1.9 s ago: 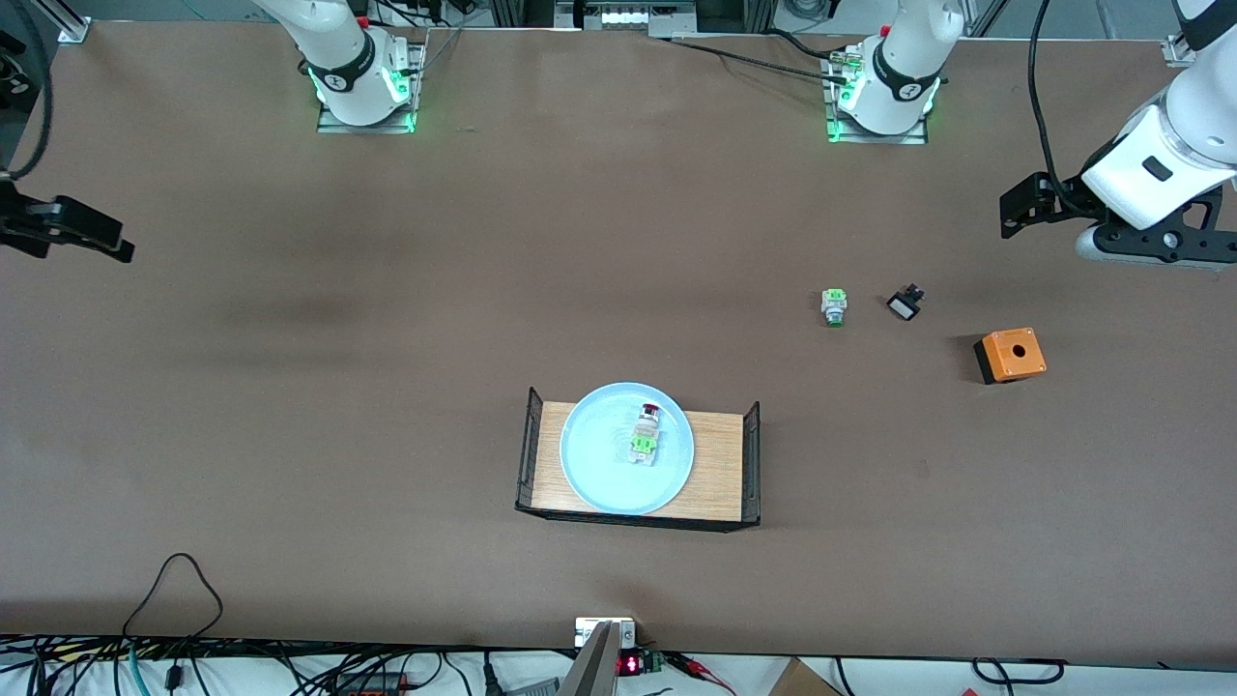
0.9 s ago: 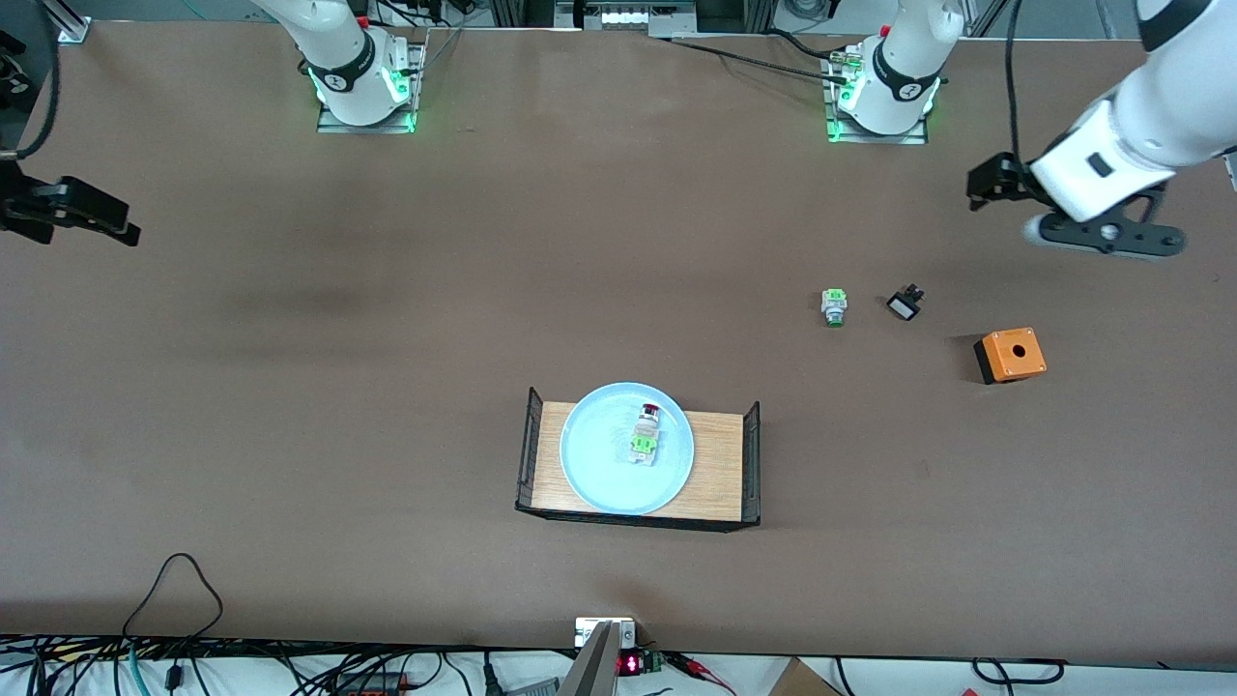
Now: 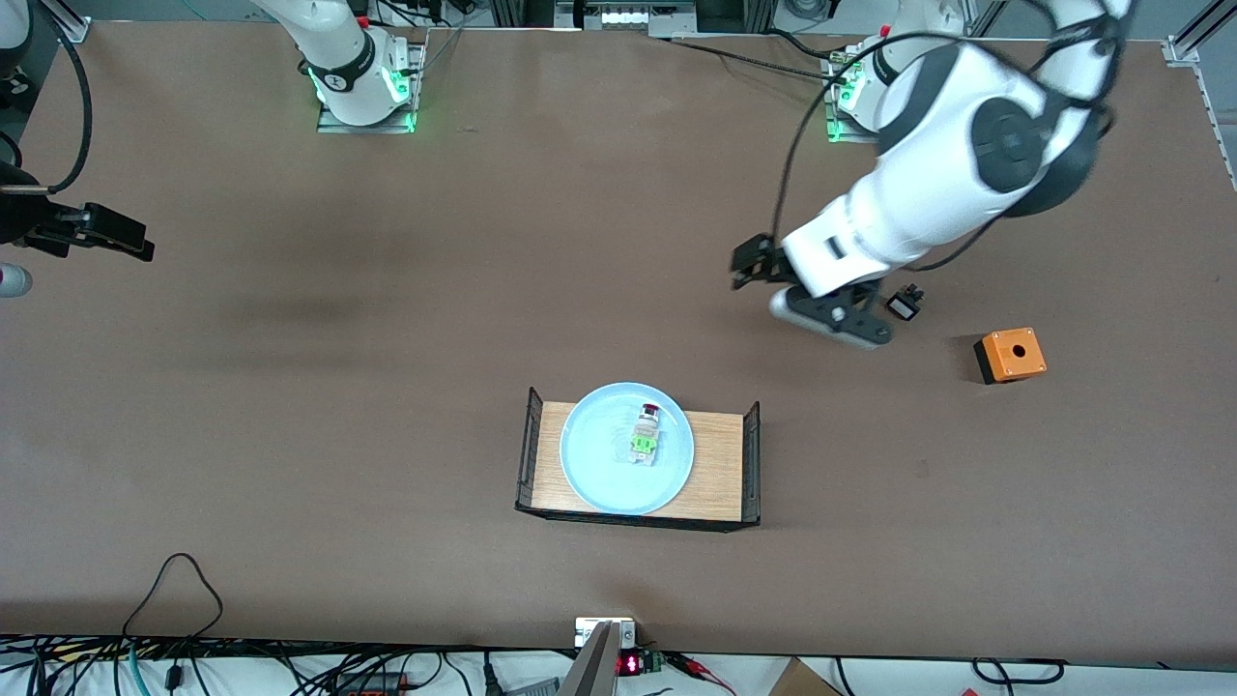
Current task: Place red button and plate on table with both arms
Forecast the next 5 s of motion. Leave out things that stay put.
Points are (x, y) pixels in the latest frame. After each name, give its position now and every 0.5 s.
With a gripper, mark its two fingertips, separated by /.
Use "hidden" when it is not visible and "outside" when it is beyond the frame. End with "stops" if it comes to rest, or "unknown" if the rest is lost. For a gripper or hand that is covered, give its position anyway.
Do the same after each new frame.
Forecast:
red button with white and green body: (646, 435) (646, 435) (646, 435) (646, 435) (646, 435) (643, 436) (663, 417) (712, 375) (754, 338) hidden hidden
robot's left gripper: (737, 283)/(798, 306) (663, 351)/(726, 367) (625, 401)/(687, 416) (614, 411)/(670, 423) (618, 428)/(670, 440) (617, 432)/(656, 442) (624, 436)/(650, 443) (665, 387)/(695, 392) (753, 329)/(784, 338) (865, 331)/(892, 345) (913, 367)/(935, 384)
robot's right gripper: (69, 250)/(148, 254) (67, 250)/(146, 254) (72, 251)/(151, 254) (82, 276)/(162, 277) (55, 282)/(132, 289) (60, 279)/(136, 285) (65, 281)/(144, 285) (64, 280)/(145, 284) (64, 278)/(145, 283) (151, 271)/(224, 279) (337, 250)/(398, 281)

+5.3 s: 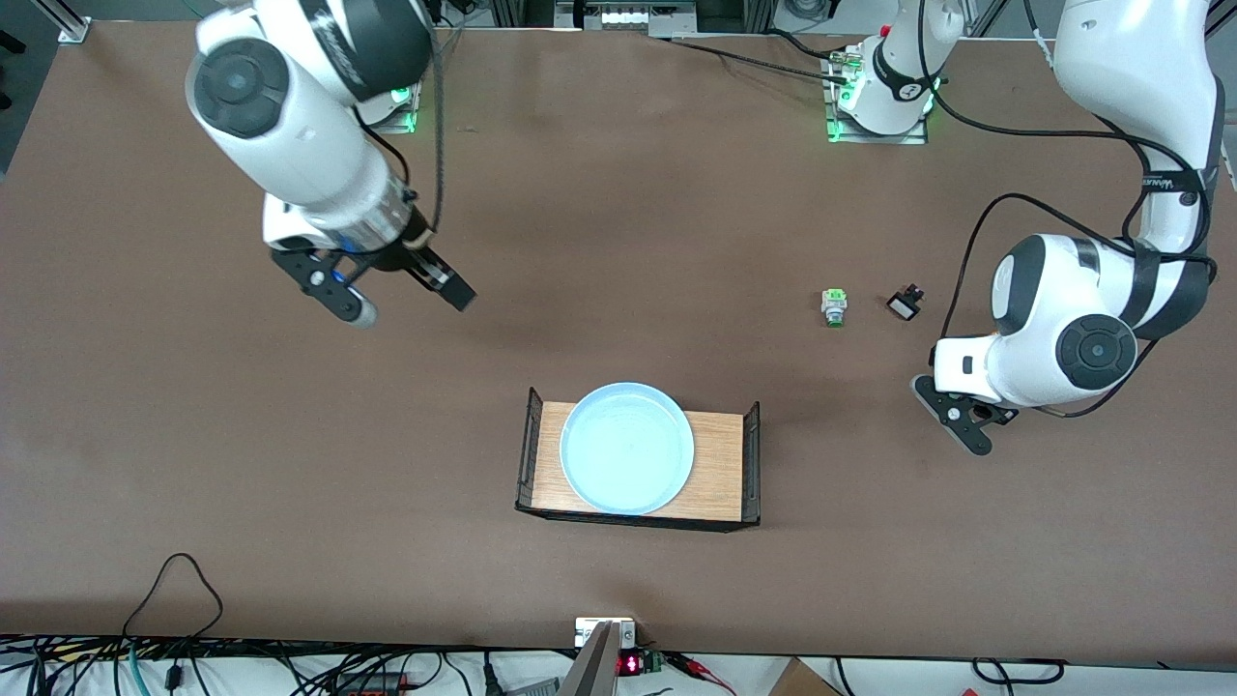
robot's left gripper: (937, 378)/(955, 397) (939, 388)/(953, 407) (923, 394)/(938, 412) (913, 387)/(938, 417) (919, 355)/(958, 397) (963, 320)/(1021, 353) (1014, 344)/(1097, 376) (1013, 339)/(1095, 345) (1014, 284)/(1093, 286) (1012, 268)/(1089, 269) (1005, 263)/(1082, 265)
robot's right gripper: (411, 263)/(460, 303) (515, 308)/(552, 351) (549, 330)/(580, 375) (571, 352)/(595, 400) (563, 373)/(583, 421) (570, 383)/(588, 431) (571, 384)/(589, 431) (574, 387)/(591, 429) (580, 395)/(591, 423) stops

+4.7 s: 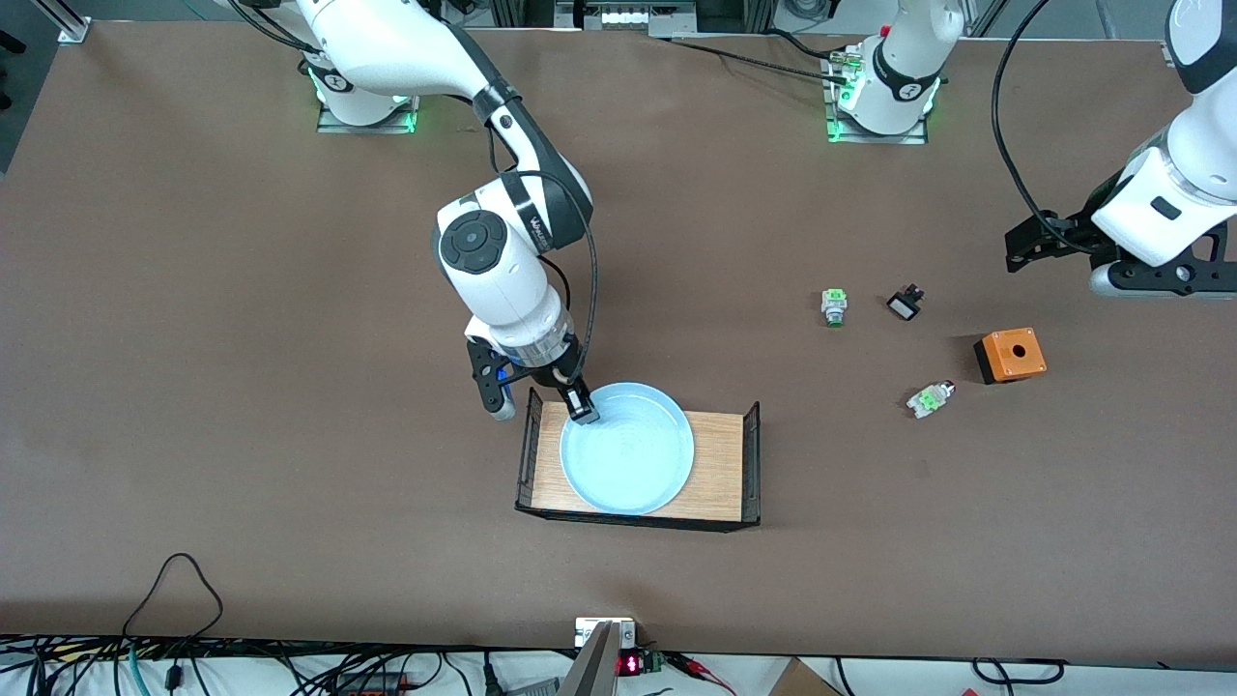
light blue plate: (626, 449) (626, 449) (627, 449) (628, 449) (628, 450) (628, 448) (638, 446) (632, 433) (564, 401) (463, 368) (389, 339)
robot's right gripper: (582, 397)/(592, 420) (584, 399)/(592, 419) (588, 401)/(593, 413) (594, 401)/(597, 407) (601, 400)/(601, 401) (602, 399)/(603, 400) (610, 396)/(610, 397) (617, 381)/(617, 382) (525, 346)/(526, 347) (391, 321)/(392, 322) (306, 314)/(307, 314)

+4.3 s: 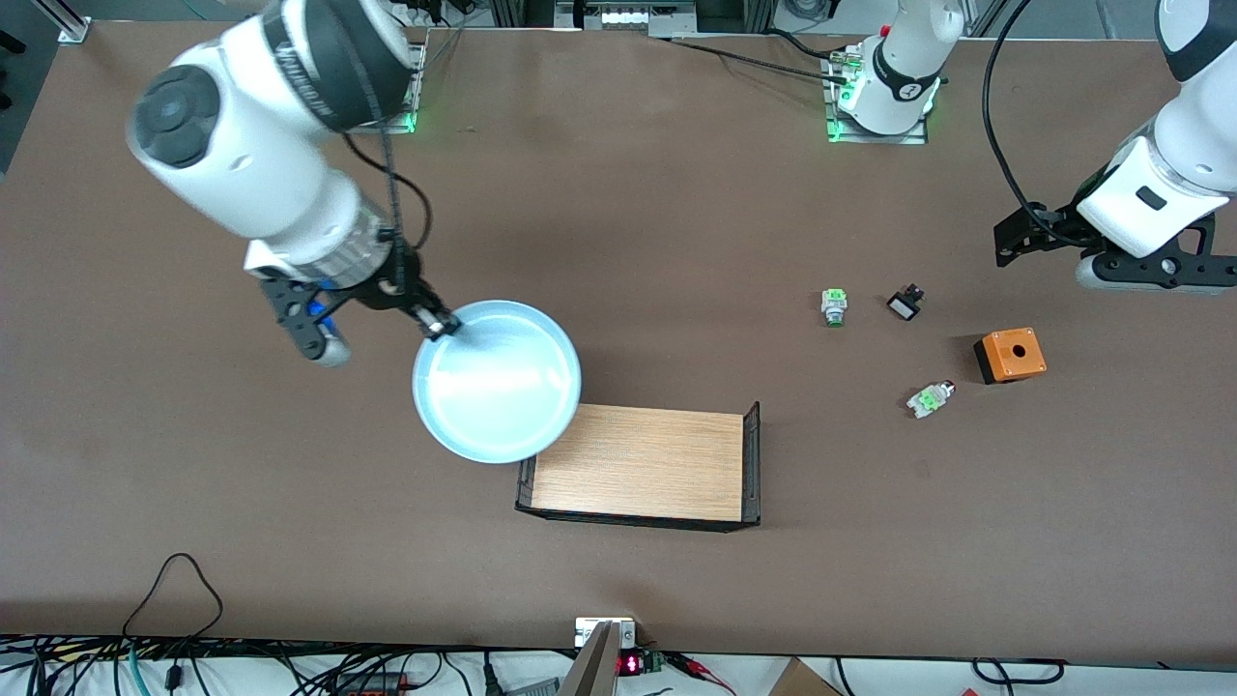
light blue plate: (497, 381) (422, 352) (347, 323) (323, 313) (321, 300) stops
robot's right gripper: (450, 327)/(451, 328) (332, 319)/(333, 320) (286, 303)/(287, 304) (267, 306)/(268, 306) (267, 298)/(269, 298) (265, 293)/(275, 293) (234, 299)/(278, 299) (256, 313)/(307, 315) (167, 296)/(232, 295) (89, 268)/(170, 266) (108, 281)/(186, 278)

